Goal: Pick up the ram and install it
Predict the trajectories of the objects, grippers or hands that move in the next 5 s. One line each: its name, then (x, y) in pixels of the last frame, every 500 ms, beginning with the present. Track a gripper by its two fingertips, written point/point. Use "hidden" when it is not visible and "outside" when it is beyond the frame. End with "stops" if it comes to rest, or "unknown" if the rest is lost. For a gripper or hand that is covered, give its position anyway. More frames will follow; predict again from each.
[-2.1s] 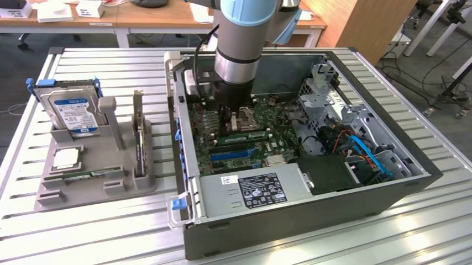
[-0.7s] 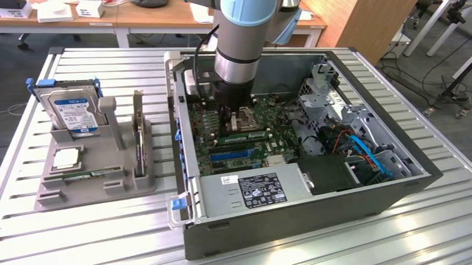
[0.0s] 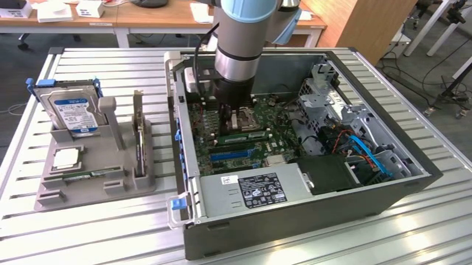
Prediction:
gripper: (222, 146)/(222, 146) (222, 143)/(222, 143) (224, 142)/(224, 142) (228, 142)/(228, 142) (232, 142)/(232, 142) (236, 142)/(236, 142) (239, 142)/(239, 142) (242, 142)/(242, 142) (246, 142)/(246, 142) (248, 142)/(248, 142) (251, 142)/(251, 142)

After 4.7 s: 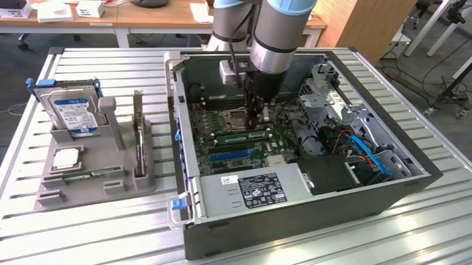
gripper: (249, 142)/(249, 142) (252, 142)/(252, 142) (255, 142)/(255, 142) (258, 142)/(258, 142) (259, 142)/(259, 142) stops

